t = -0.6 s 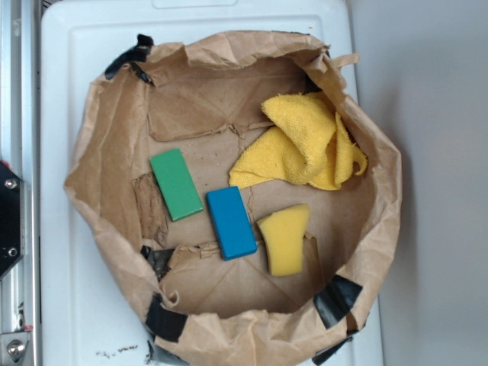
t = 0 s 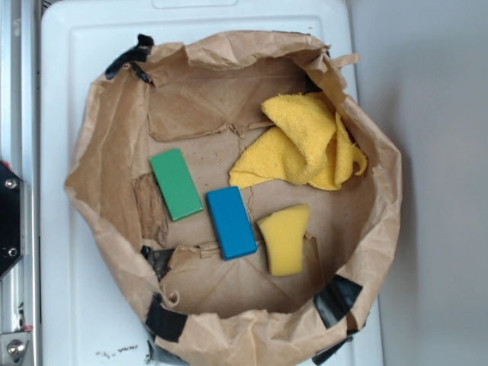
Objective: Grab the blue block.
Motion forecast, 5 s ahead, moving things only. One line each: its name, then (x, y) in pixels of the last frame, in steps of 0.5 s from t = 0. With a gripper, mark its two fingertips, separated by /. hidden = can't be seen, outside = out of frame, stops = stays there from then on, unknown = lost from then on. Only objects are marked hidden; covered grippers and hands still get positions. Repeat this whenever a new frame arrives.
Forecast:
blue block: (232, 223) (232, 223) (232, 223) (232, 223) (232, 223) (232, 223) (231, 223) (229, 223) (228, 226) (234, 213) (251, 169)
yellow sponge: (284, 239) (284, 239) (284, 239) (284, 239) (284, 239) (284, 239) (284, 239) (284, 238) (284, 237) (286, 231) (284, 212)
black robot gripper: outside outside outside (215, 171)/(300, 166) (217, 169)/(298, 166) (220, 170)/(293, 169) (215, 187)/(275, 185) (199, 205)/(255, 199) (201, 221)/(247, 208) (221, 222)/(257, 197) (248, 186)/(281, 158)

